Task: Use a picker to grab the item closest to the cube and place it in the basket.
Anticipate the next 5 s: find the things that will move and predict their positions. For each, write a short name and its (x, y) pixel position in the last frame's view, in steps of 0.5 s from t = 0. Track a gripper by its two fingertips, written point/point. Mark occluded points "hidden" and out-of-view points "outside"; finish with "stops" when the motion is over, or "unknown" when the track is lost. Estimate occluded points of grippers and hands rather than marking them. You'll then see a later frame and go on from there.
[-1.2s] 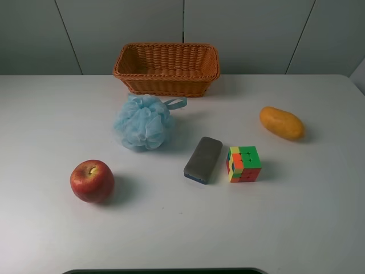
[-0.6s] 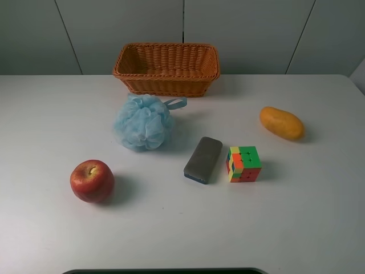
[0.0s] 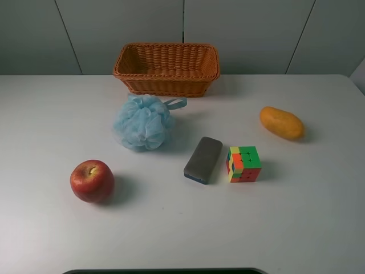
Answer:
grey and blue board eraser: (203, 160) (203, 160) (203, 160) (203, 160) (203, 160) (203, 160) (203, 160) (203, 160) (202, 160) (203, 141) (212, 60)
black robot gripper: outside outside outside (188, 113)/(236, 122) (183, 130)/(228, 137) (183, 142)/(226, 147) (183, 149)/(225, 154) (182, 152)/(223, 157) (186, 152)/(219, 156) (192, 133)/(217, 136) (200, 54)/(226, 55)

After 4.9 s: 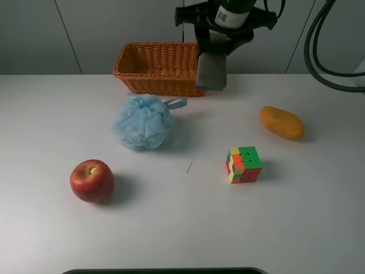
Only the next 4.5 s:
grey and blue board eraser: (212, 60) hidden (152, 41) (156, 39) (153, 60) (151, 72) stops
black robot gripper: (200, 54)/(226, 55) outside (143, 42)/(160, 43) (146, 40)/(164, 42) (155, 20)/(169, 25) (161, 9)/(172, 16) outside outside outside outside

